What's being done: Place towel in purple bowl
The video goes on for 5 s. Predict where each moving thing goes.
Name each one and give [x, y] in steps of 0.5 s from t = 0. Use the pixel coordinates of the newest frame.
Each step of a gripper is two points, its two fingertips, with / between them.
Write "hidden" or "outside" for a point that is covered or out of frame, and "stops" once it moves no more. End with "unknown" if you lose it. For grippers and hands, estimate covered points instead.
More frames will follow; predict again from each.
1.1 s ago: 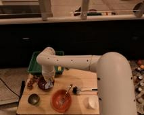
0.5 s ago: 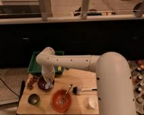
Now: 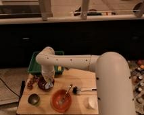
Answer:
robot's right gripper: [53, 82]/[45, 84] [57, 80]/[41, 83] [56, 80]/[40, 83] stops

